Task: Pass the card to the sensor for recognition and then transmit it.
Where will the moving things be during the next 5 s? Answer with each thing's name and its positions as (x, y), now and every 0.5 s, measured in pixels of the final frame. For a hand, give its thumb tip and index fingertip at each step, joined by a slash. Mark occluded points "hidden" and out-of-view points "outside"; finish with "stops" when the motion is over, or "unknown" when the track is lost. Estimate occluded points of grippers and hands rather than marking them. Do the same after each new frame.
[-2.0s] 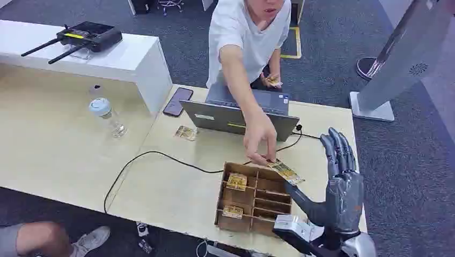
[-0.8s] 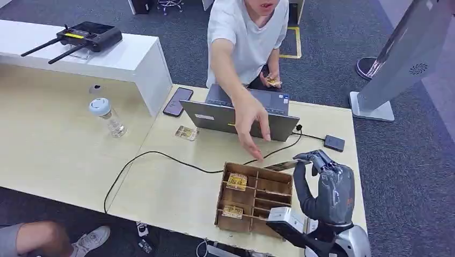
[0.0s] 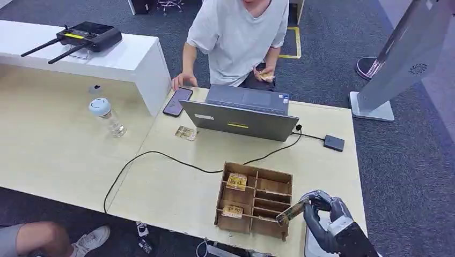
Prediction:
yellow-green printed card: (293, 212) (301, 225) (311, 233) (317, 237) (319, 234) (320, 231) (322, 227) (320, 227) (318, 227) stops
robot hand: (307, 204)/(301, 199) (314, 215)/(309, 211) (323, 225)/(319, 220) (330, 228)/(325, 222) (330, 227)/(326, 220) (329, 224)/(326, 218) (329, 222)/(326, 215) (326, 221)/(323, 214) (323, 219)/(320, 213) (320, 218)/(317, 212) (318, 215)/(315, 208)
human hand on the right: (255, 69)/(261, 80) (246, 65)/(251, 77) (247, 66)/(252, 78) (248, 68)/(253, 79) (249, 69)/(254, 80) (251, 69)/(255, 81) stops

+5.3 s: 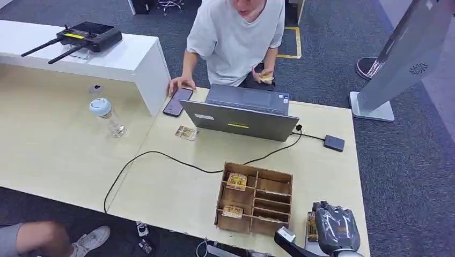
yellow-green printed card: (317, 226) (318, 229) (317, 230) (318, 227) (323, 206) (324, 175) (323, 139) (318, 108) (308, 83) (291, 64) (277, 52)
robot hand: (318, 213)/(314, 206) (318, 215)/(316, 208) (317, 216)/(315, 209) (318, 213)/(315, 206) (326, 194)/(322, 187) (331, 164)/(327, 156) (334, 127)/(331, 120) (329, 93)/(328, 87) (316, 78)/(322, 60) (295, 84)/(317, 40) (278, 97)/(312, 33)
human hand on the left: (195, 89)/(178, 89) (195, 88)/(178, 90) (195, 89)/(179, 91) (197, 89)/(181, 89) (197, 89)/(180, 89) (197, 88)/(179, 89) (199, 86)/(182, 86) (238, 81)/(236, 76) (274, 74)/(285, 65) (274, 66)/(281, 58) (269, 61)/(271, 56)

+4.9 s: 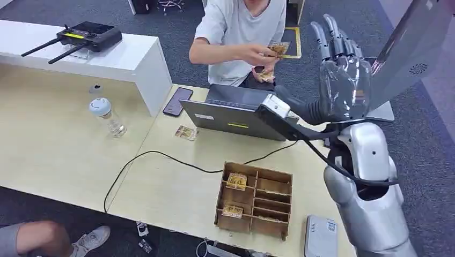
yellow-green printed card: (278, 50) (272, 59) (265, 68) (259, 77) (262, 78) stops
yellow printed card: (274, 192) (274, 192) (274, 192) (274, 192) (274, 192) (274, 192) (274, 192) (276, 190) (277, 188) (277, 184) (279, 170)
robot hand: (278, 89)/(314, 23) (278, 130)/(304, 71) (279, 171)/(295, 119) (279, 212)/(285, 167) (277, 215)/(278, 172) (276, 212)/(275, 177) (278, 207)/(277, 181) (279, 200)/(280, 187) (281, 195)/(281, 184) (282, 188)/(283, 179) (286, 177)/(287, 170)
human hand on the left: (274, 59)/(277, 53) (249, 70)/(246, 66) (224, 81)/(214, 78) (200, 92)/(182, 91) (198, 90)/(178, 92) (198, 92)/(177, 93) (197, 91)/(177, 93) (195, 89)/(178, 93) (196, 88)/(178, 92) (197, 88)/(178, 92) (196, 88)/(174, 94)

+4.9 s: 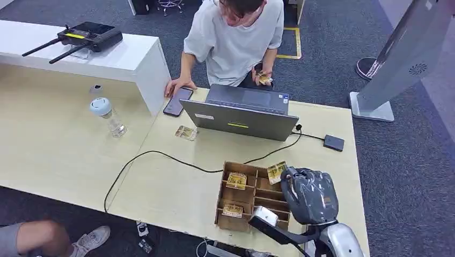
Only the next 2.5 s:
yellow printed card: (278, 173) (285, 160) (289, 138) (296, 107) (286, 77) (275, 53)
robot hand: (284, 179)/(285, 171) (293, 170)/(294, 163) (299, 149)/(299, 143) (304, 113)/(305, 107) (291, 113)/(309, 83) (277, 121)/(311, 67)
human hand on the left: (196, 88)/(175, 94) (193, 87)/(172, 94) (220, 69)/(213, 74) (283, 91)/(277, 104) (283, 76)/(281, 82) (271, 57)/(272, 54)

